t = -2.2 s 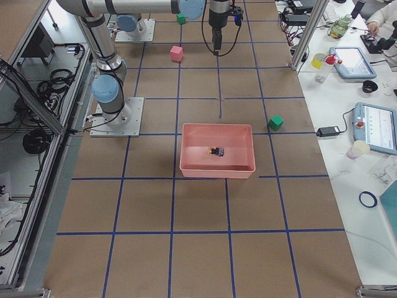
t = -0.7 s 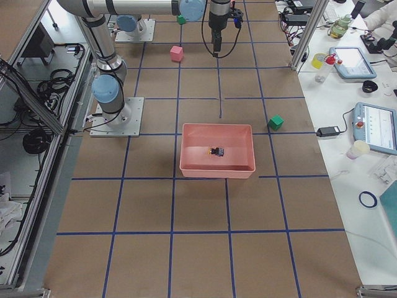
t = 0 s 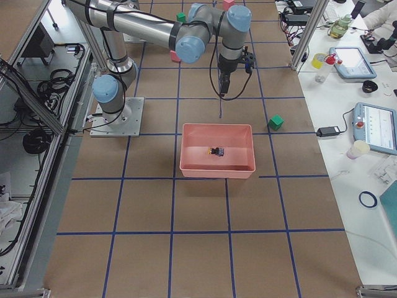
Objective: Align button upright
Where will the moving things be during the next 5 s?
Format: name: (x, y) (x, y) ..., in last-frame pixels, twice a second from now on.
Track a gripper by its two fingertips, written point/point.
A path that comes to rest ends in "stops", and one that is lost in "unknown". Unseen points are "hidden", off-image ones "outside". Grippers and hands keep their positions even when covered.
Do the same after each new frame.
black push button with yellow cap: (216, 151) (216, 151) (216, 151) (216, 151) (216, 151) (216, 151) (218, 150) (220, 148) (223, 143) (234, 127) (235, 105)
robot's right gripper: (222, 80)/(221, 95) (224, 108)/(224, 123) (224, 124)/(222, 138) (216, 135)/(212, 149) (217, 141)/(213, 155) (218, 144)/(214, 158) (217, 146)/(213, 159) (217, 149)/(215, 155) (221, 142)/(219, 148) (232, 124)/(230, 131) (238, 90)/(239, 96)

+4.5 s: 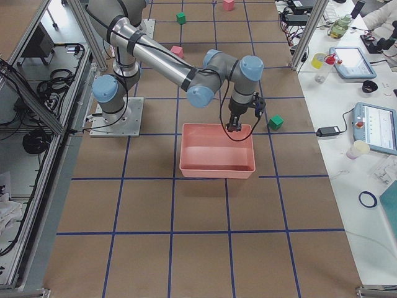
black push button with yellow cap: (234, 127) (235, 105) (236, 83) (237, 61) (235, 62) stops
robot's left gripper: outside outside outside outside outside/(221, 5) (215, 10)/(216, 18) (208, 19)/(208, 27) (212, 16)/(213, 25) (216, 17)/(216, 25) (214, 22)/(214, 30) (217, 30)/(217, 38)
robot's right gripper: (231, 125)/(230, 132) (238, 91)/(239, 96) (239, 71)/(239, 76) (237, 61)/(236, 66) (234, 61)/(234, 66) (233, 61)/(233, 66) (232, 60)/(232, 66) (233, 52)/(233, 63) (229, 48)/(233, 59) (220, 41)/(224, 53) (215, 41)/(219, 53)

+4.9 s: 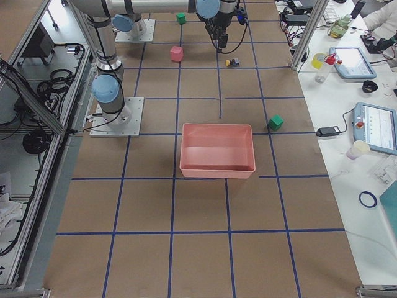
black push button with yellow cap: (233, 63) (233, 63) (233, 63) (233, 63) (233, 63) (233, 62) (235, 57) (233, 52) (226, 46) (222, 47) (219, 53)
robot's left gripper: (216, 28)/(216, 36) (221, 37)/(221, 45) (227, 50)/(228, 59) (227, 56)/(229, 64) (227, 58)/(229, 65) (228, 60)/(229, 64) (230, 57)/(230, 61) (233, 47)/(233, 51) (226, 40)/(227, 44) (216, 43)/(217, 46) (212, 52)/(216, 55)

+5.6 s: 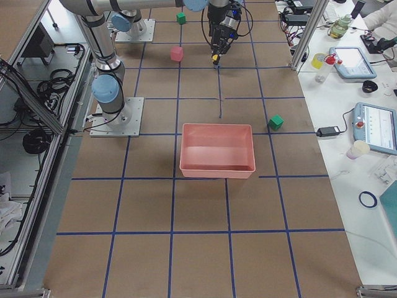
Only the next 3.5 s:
robot's left gripper: (213, 57)/(217, 59) (211, 55)/(220, 59) (216, 39)/(225, 44) (217, 6)/(220, 14) outside outside outside outside

